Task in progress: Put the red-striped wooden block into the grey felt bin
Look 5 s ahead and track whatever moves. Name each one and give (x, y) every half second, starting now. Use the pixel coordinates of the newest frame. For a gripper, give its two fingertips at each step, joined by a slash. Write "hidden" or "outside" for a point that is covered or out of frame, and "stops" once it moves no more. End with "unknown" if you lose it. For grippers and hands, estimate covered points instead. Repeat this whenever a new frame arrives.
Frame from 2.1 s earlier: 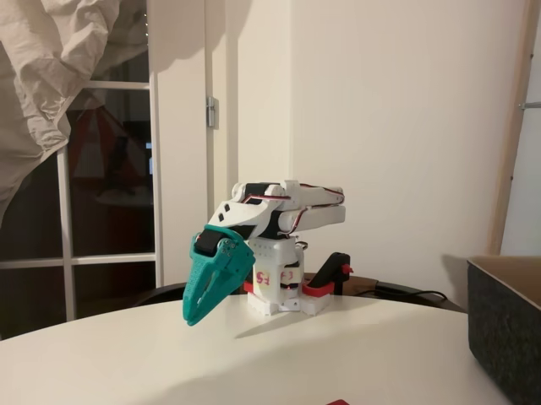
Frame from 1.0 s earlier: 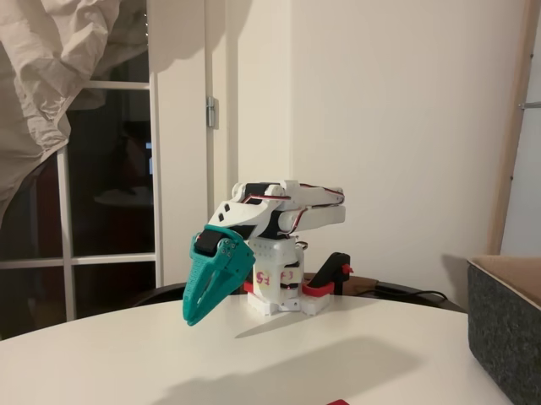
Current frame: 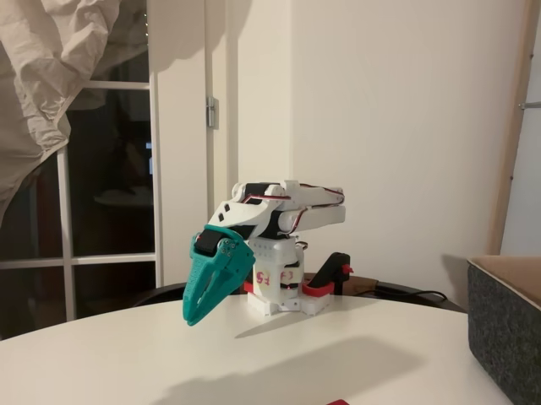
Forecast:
teal gripper: (186, 319)/(191, 324) (186, 319)/(191, 324) (183, 312)/(189, 318) (181, 267)/(186, 275) (217, 186)/(220, 190) (330, 153)/(325, 162) (341, 230)/(325, 240) (321, 288)/(300, 287) (321, 332)/(298, 319) (326, 356)/(302, 340) (336, 371)/(307, 352)

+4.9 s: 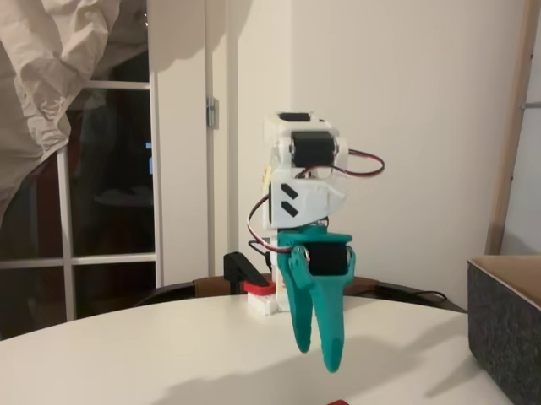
red-striped wooden block: (337, 403) (337, 403) (337, 403) hidden (337, 403) (333, 403) (327, 403) (320, 398) (291, 366) (335, 298) (427, 208)
teal gripper: (333, 370)/(304, 351) (350, 373)/(316, 356) (341, 400)/(307, 381) (341, 403)/(307, 397) (348, 403)/(315, 403) (351, 403)/(324, 403) (350, 403)/(331, 403) (346, 400)/(329, 398) (325, 375)/(311, 365) (374, 304)/(354, 298) (468, 201)/(437, 207)

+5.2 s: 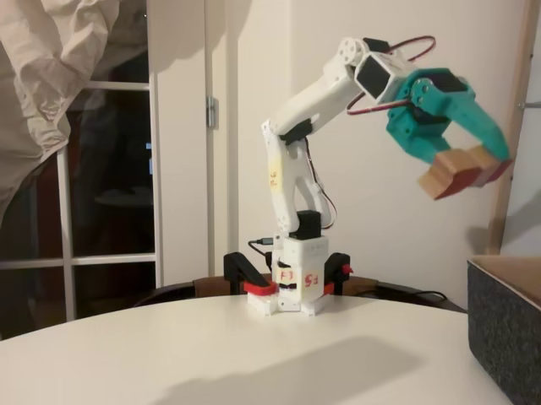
red-striped wooden block: (464, 171) (514, 205) (520, 241) hidden hidden hidden hidden hidden hidden hidden hidden
teal gripper: (506, 159)/(470, 171) (539, 186)/(507, 197) (539, 223)/(512, 228) (501, 228)/(473, 234) (436, 210)/(408, 222) (330, 219)/(319, 224) (234, 245)/(236, 244) (186, 267)/(190, 270) (175, 286)/(180, 291) (180, 302)/(185, 307) (185, 318)/(190, 323)

